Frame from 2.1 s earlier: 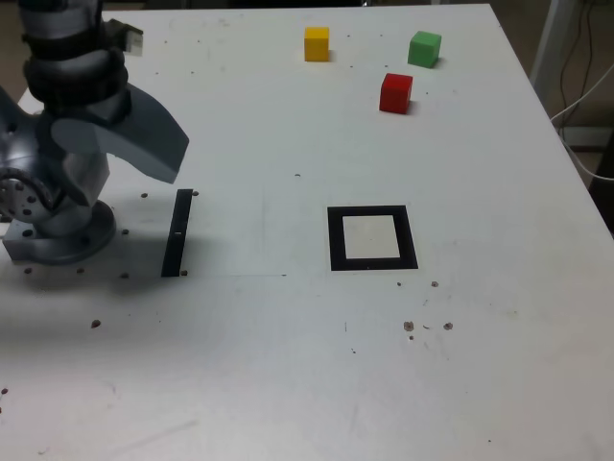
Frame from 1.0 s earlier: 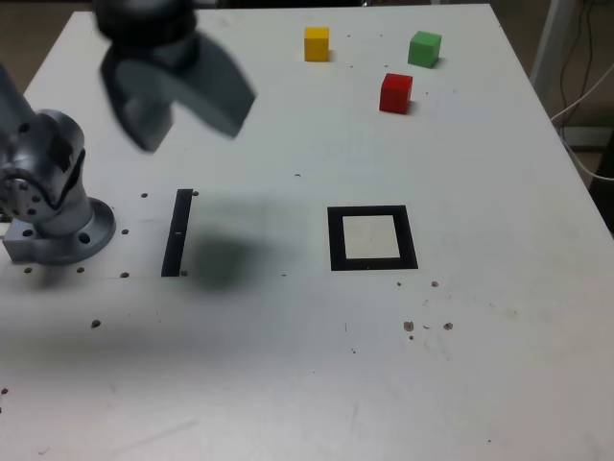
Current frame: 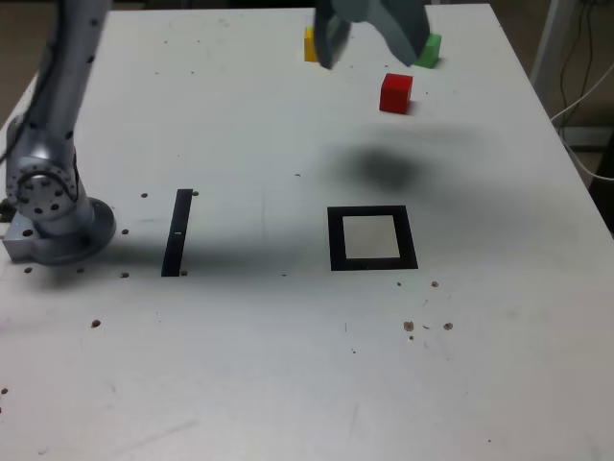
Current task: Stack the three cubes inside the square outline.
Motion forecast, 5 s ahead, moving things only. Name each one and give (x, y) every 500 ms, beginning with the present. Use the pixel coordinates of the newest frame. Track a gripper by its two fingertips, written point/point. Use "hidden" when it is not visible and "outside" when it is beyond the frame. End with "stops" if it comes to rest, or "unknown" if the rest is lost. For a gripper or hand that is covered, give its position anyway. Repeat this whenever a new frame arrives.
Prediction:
red cube: (396, 93) (396, 93) (396, 93) (396, 93) (395, 93) (393, 93) (388, 88) (383, 78) (356, 124) (356, 167) (364, 205)
gripper: (417, 87)/(343, 59) (457, 56)/(388, 36) (431, 89)/(370, 62) (417, 115)/(365, 90) (421, 115)/(376, 96) (415, 115)/(383, 101) (404, 108)/(381, 98) (404, 93)/(379, 84) (373, 143)/(344, 131) (364, 211)/(332, 203) (375, 240)/(344, 231)

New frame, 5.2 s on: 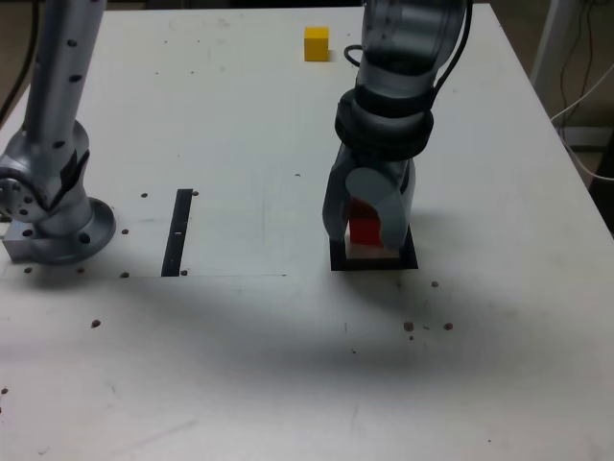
red cube: (367, 221) (364, 232) (366, 236) stops
yellow cube: (317, 44) (317, 44) (317, 44) (317, 44) (317, 44) (317, 44) (317, 44) (317, 44) (320, 45) (323, 35) (331, 12)
gripper: (387, 245)/(353, 235) (422, 251)/(343, 226) (406, 177)/(324, 148) (414, 41)/(339, 28) (403, 1)/outside (367, 4)/(307, 3) (358, 35)/(305, 28) (350, 56)/(303, 47) (343, 54)/(316, 49) (332, 58)/(315, 55) (348, 27)/(329, 27)

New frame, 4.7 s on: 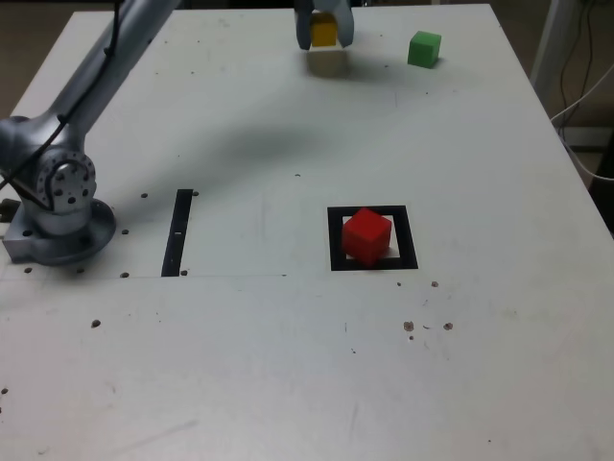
yellow cube: (323, 29) (331, 15) (336, 41) (348, 101) (357, 159) (364, 187) (368, 206) (373, 213) stops
gripper: (338, 45)/(320, 43) (349, 27)/(329, 25) (345, 65)/(321, 59) (360, 127)/(333, 119) (374, 194)/(348, 184) (371, 225)/(345, 215) (393, 244)/(352, 228) (424, 256)/(343, 225) (433, 219)/(345, 190) (425, 100)/(347, 77) (434, 14)/outside

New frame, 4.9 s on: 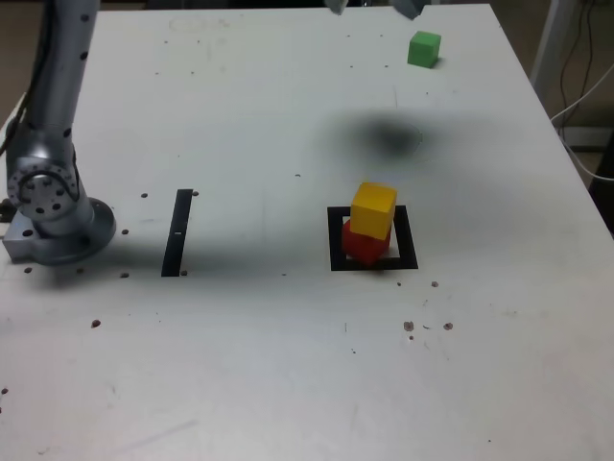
green cube: (424, 49) (424, 49) (424, 49) (424, 49) (424, 50) (425, 50) (425, 51) (424, 46) (412, 33) (393, 56) (334, 70)
gripper: (425, 24)/outside (443, 18)/outside (450, 43)/(393, 18) (444, 61)/(392, 36) (447, 64)/(401, 42) (438, 62)/(414, 51) (428, 59)/(422, 57) (429, 53)/(427, 52) (410, 26)/(409, 25) (404, 53)/(403, 53) (316, 67)/(314, 67)

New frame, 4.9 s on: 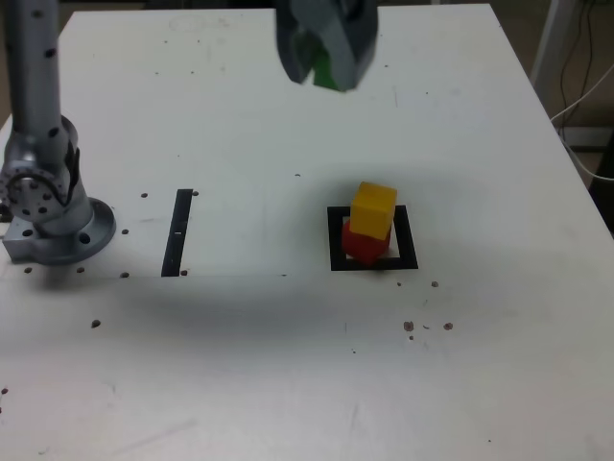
green cube: (335, 65) (332, 89) (346, 156) (366, 174) (367, 163) (374, 162) (371, 167) (366, 174) stops
gripper: (320, 73)/(318, 72) (316, 100)/(314, 100) (330, 170)/(328, 169) (350, 189)/(348, 188) (353, 181)/(350, 180) (362, 170)/(359, 169) (367, 199)/(357, 197) (416, 214)/(341, 189) (407, 177)/(312, 154) (323, 144)/(233, 121) (261, 194)/(180, 173)

